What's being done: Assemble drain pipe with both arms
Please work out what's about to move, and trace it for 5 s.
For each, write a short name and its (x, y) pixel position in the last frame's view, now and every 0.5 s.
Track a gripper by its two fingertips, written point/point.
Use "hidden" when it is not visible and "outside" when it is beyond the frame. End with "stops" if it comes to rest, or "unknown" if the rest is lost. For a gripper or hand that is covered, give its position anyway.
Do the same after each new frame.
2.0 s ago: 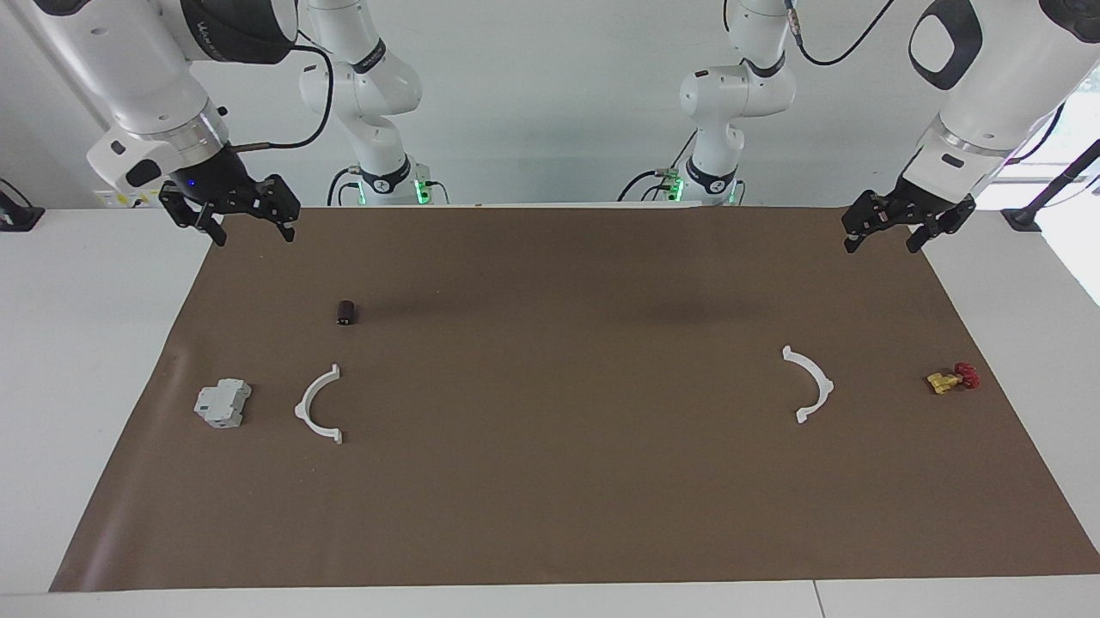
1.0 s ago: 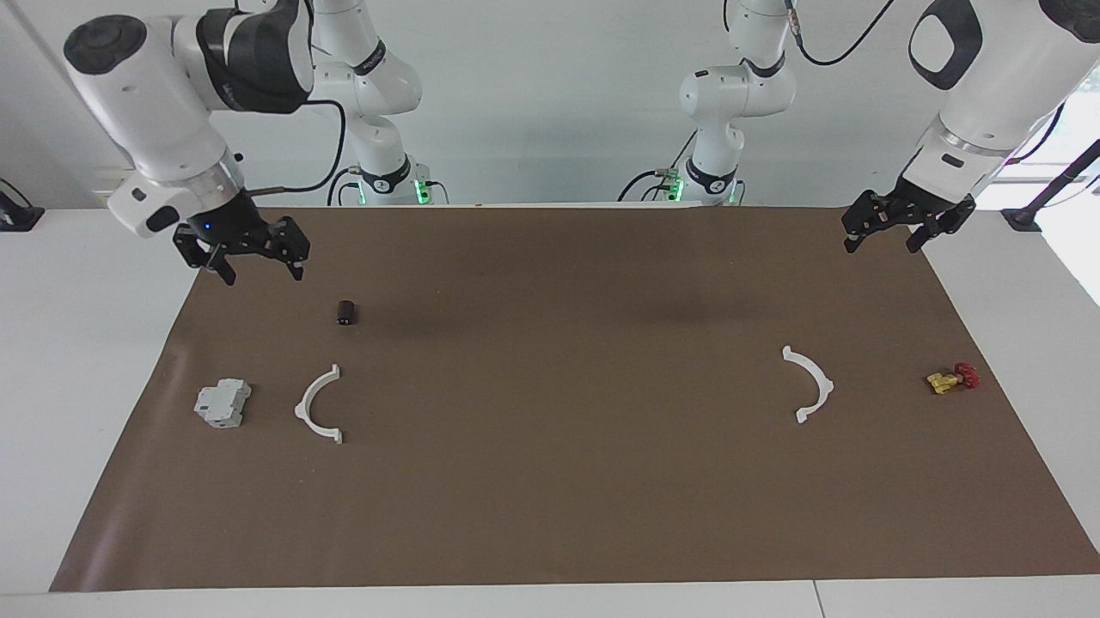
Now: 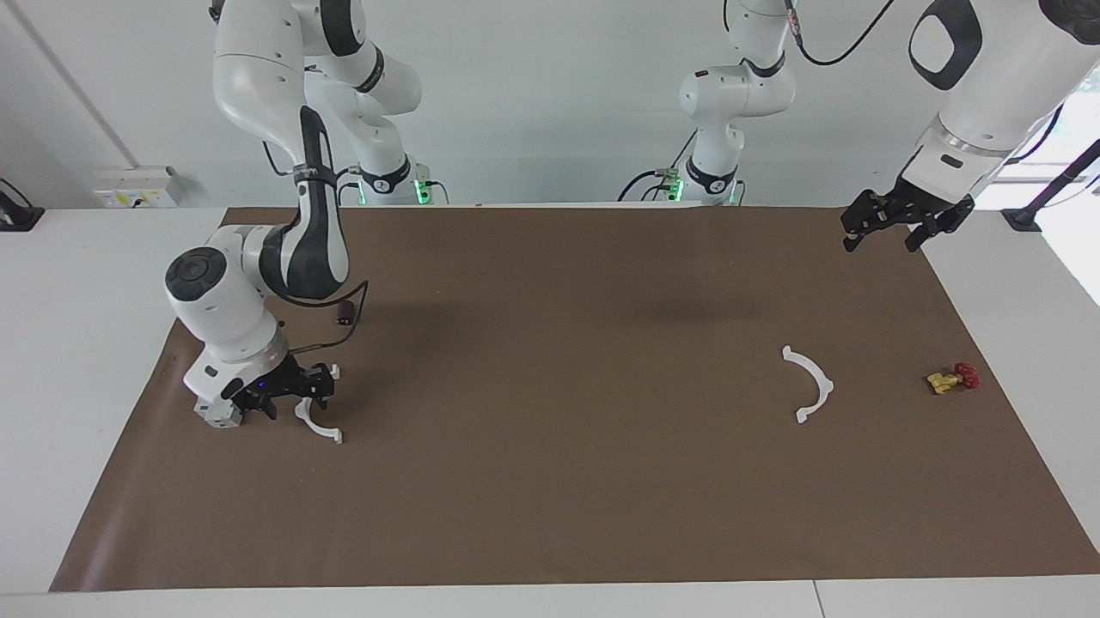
white half-ring pipe clamp: (318, 403) (318, 403) (318, 403) (409, 390) (504, 376) (521, 391) stops
white half-ring pipe clamp: (809, 383) (809, 383) (809, 383) (809, 383) (809, 383) (809, 381) (792, 376) (743, 377) (641, 379) (584, 381) (568, 384)
robot's left gripper: (852, 246)/(910, 245) (841, 273)/(898, 272) (814, 333)/(864, 332) (814, 382)/(861, 381) (812, 392)/(850, 392) (827, 385)/(837, 385) (822, 377)/(833, 377) (739, 381)/(751, 381) (641, 382)/(652, 382) (595, 381)/(605, 382) (579, 387)/(589, 387)
robot's right gripper: (278, 415)/(322, 406) (286, 416)/(317, 410) (293, 416)/(317, 410) (310, 414)/(322, 411) (488, 374)/(499, 374) (502, 391)/(513, 391) (504, 388)/(514, 388) (503, 388)/(513, 387) (443, 360)/(489, 359) (296, 254)/(360, 256) (262, 233)/(325, 236)

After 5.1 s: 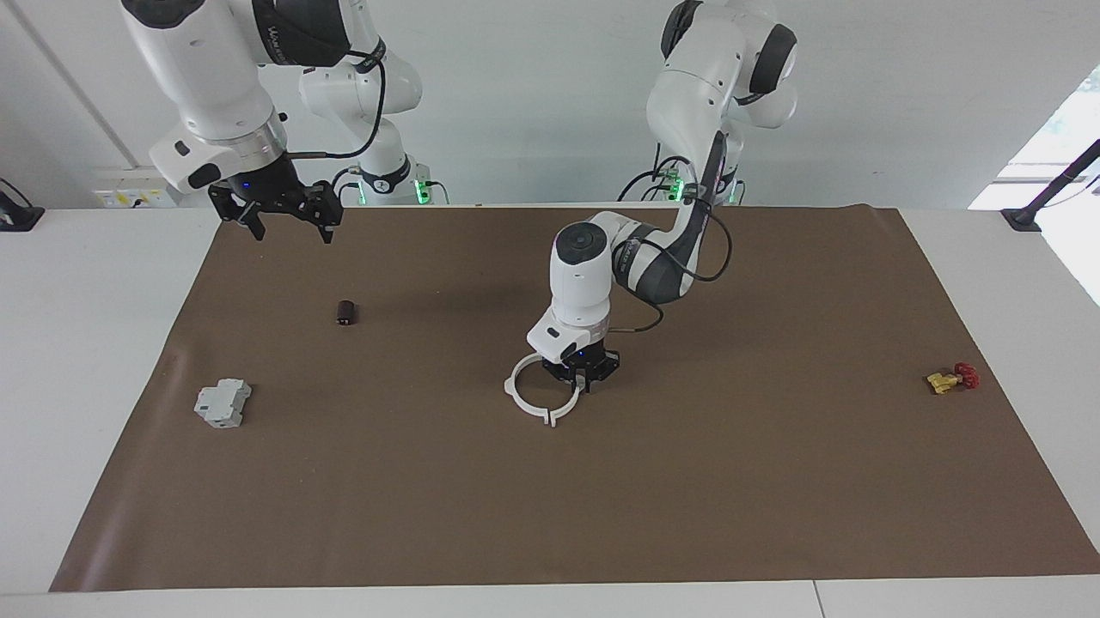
robot's right gripper: (263, 234)/(326, 238) (262, 236)/(326, 239) (260, 236)/(323, 239) (242, 235)/(305, 237) (234, 233)/(295, 235) stops

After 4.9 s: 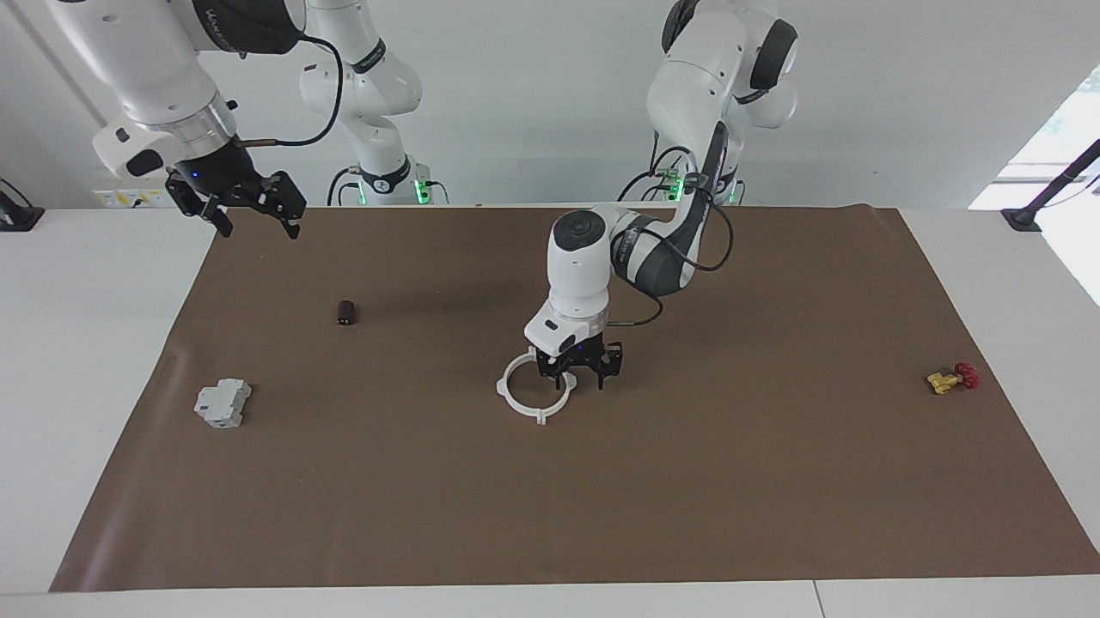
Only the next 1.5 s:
robot's left gripper: (560, 388)/(597, 387) (635, 367)/(686, 362) (743, 350)/(794, 344) (836, 299)/(892, 296)

